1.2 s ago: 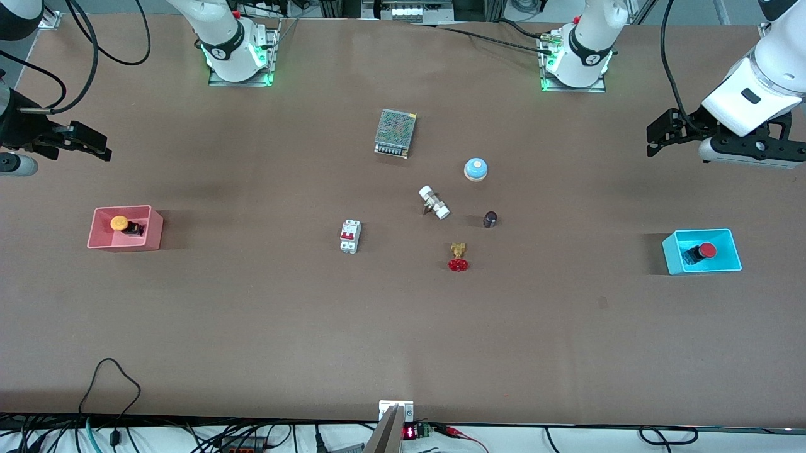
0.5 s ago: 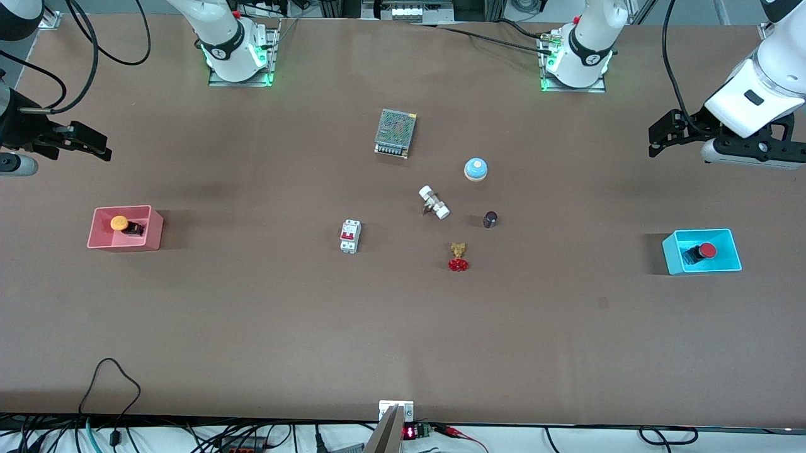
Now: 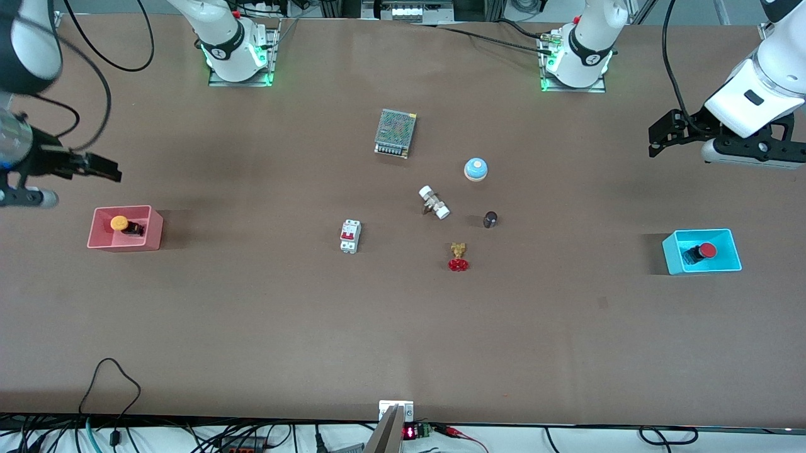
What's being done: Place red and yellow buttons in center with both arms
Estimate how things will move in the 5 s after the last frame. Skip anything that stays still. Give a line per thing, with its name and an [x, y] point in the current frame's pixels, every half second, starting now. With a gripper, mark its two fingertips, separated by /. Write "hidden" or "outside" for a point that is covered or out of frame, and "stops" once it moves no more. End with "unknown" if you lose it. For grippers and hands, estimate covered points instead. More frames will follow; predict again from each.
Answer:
yellow push button: [126, 225] [126, 225] [126, 225] [126, 225] [126, 225] [126, 225] [126, 225] [126, 225] [120, 223] [156, 223] [245, 227]
red push button: [701, 252] [701, 252] [701, 252] [701, 252] [701, 252] [701, 252] [701, 252] [701, 252] [712, 250] [709, 246] [681, 245]
robot's left gripper: [651, 154]/[702, 159] [653, 153]/[703, 157] [661, 177]/[707, 178] [708, 215]/[758, 215] [708, 254]/[751, 255] [695, 253]/[731, 253] [688, 253]/[720, 254] [689, 255]/[706, 256] [702, 257]/[717, 258] [711, 244]/[728, 248] [633, 249]/[649, 255]
robot's right gripper: [73, 177]/[118, 179] [84, 211]/[124, 213] [102, 223]/[137, 223] [103, 228]/[136, 227] [102, 230]/[136, 228] [104, 227]/[138, 225] [113, 226]/[135, 225] [119, 226]/[132, 225] [103, 217]/[117, 214] [134, 227]/[149, 222] [248, 232]/[263, 230]

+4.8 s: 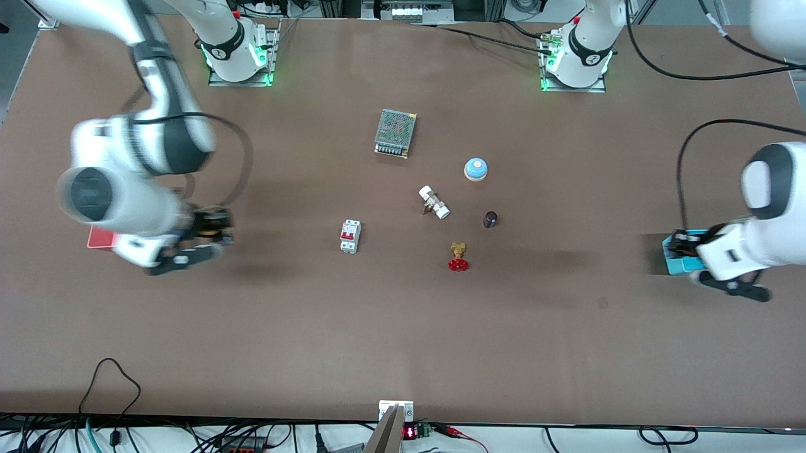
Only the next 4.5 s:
yellow push button: [219, 226] [288, 229] [293, 235] [289, 236] stops
red push button: [681, 245] hidden hidden hidden hidden hidden [543, 239] stops
robot's left gripper: [669, 248]/[686, 253] [586, 249]/[601, 255] [543, 247]/[557, 251] [517, 239]/[531, 243] [513, 237]/[544, 245] [524, 242]/[558, 250] [569, 232]/[610, 239] [612, 196]/[660, 201] [651, 175]/[705, 176] [662, 165]/[711, 164]
robot's right gripper: [207, 233]/[222, 229] [276, 231]/[289, 231] [276, 233]/[289, 234] [273, 236]/[295, 242] [246, 239]/[284, 249] [184, 216]/[227, 224] [40, 183]/[91, 187] [50, 179]/[98, 181] [42, 167]/[91, 170] [42, 162]/[91, 165]

